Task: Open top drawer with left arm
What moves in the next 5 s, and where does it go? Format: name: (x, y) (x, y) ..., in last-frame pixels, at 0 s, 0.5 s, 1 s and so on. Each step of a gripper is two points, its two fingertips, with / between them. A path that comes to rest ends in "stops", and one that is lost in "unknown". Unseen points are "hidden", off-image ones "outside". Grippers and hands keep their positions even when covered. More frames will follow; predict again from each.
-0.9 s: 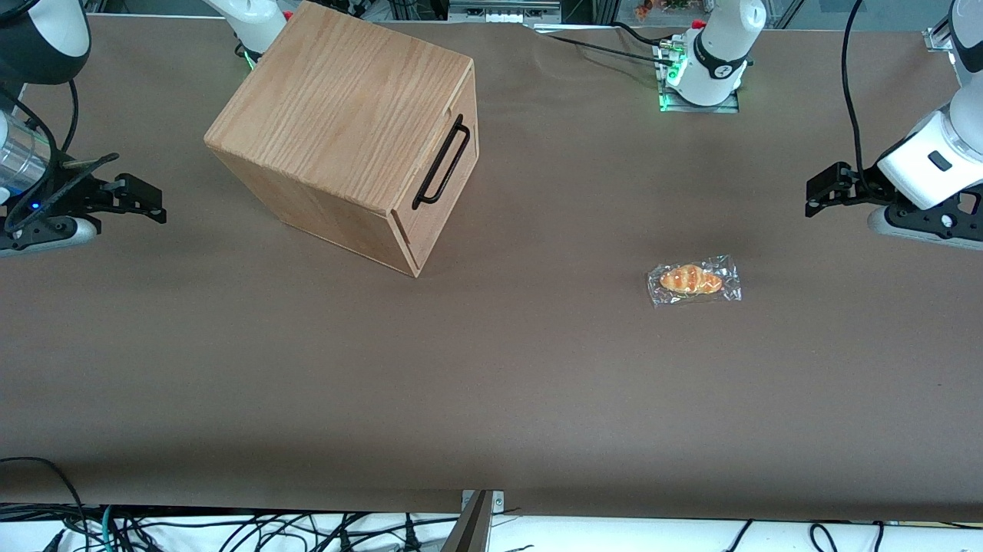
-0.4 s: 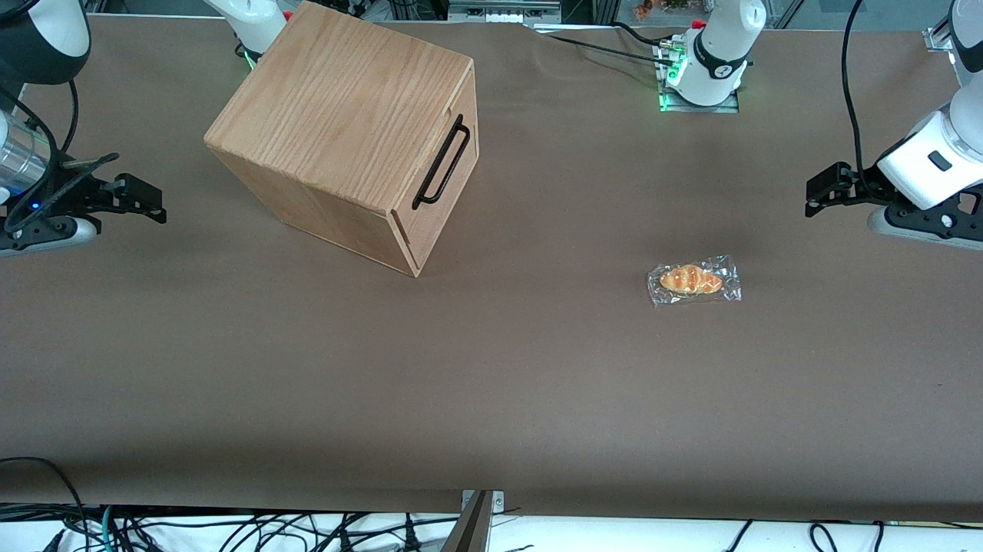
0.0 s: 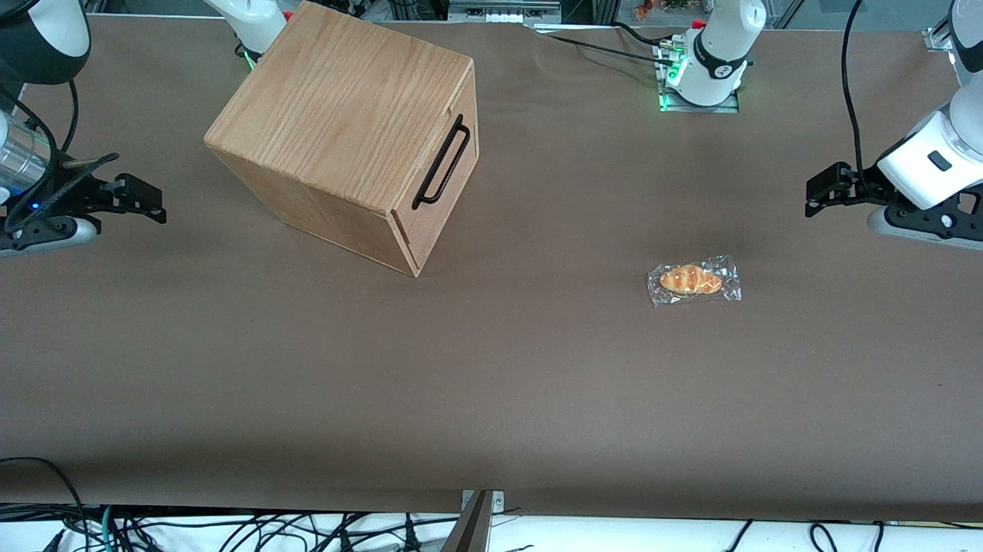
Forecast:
wooden top drawer with black handle: (396, 149) (396, 149) (396, 149) (396, 149) (396, 149) (396, 149) (396, 149) (396, 149) (396, 149) (402, 151) (416, 156)
gripper: (810, 211)/(873, 222) (809, 211)/(873, 222) (809, 211)/(873, 222) (807, 211)/(871, 221) (771, 207)/(831, 221) (679, 211)/(726, 230) (539, 210)/(583, 228) (457, 183)/(501, 200) (441, 175)/(484, 191) (442, 180)/(484, 196) (455, 197)/(497, 211)

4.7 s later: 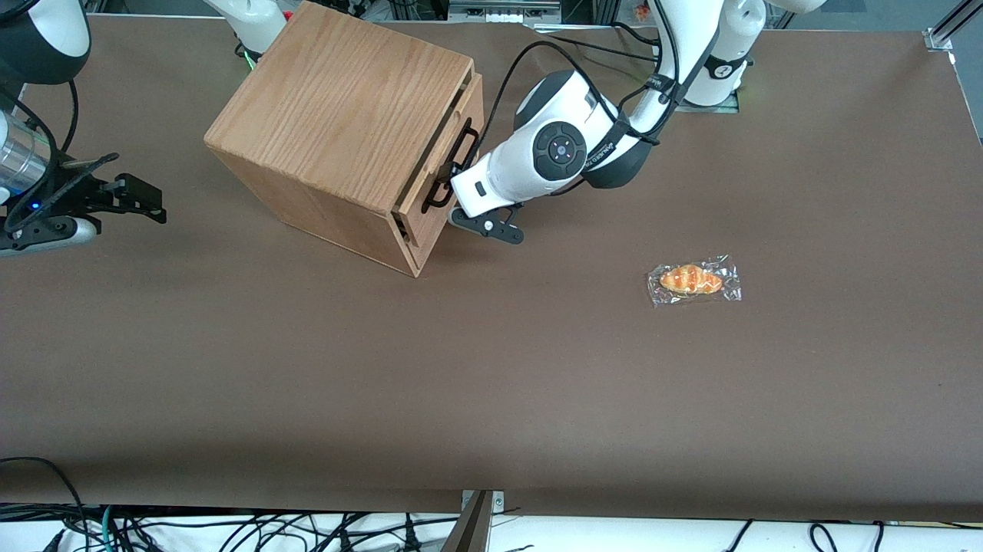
wooden top drawer with black handle: (405, 152) (426, 160) (446, 168) (456, 171) stops
gripper: (447, 186)/(489, 202) (467, 210)/(510, 223) (486, 221)/(528, 234) (491, 223)/(533, 236) (491, 222)/(533, 235) (520, 236)/(565, 248) (656, 269)/(700, 275) (769, 263)/(819, 272) (836, 205)/(897, 214) (831, 189)/(895, 198) (832, 191)/(895, 200)

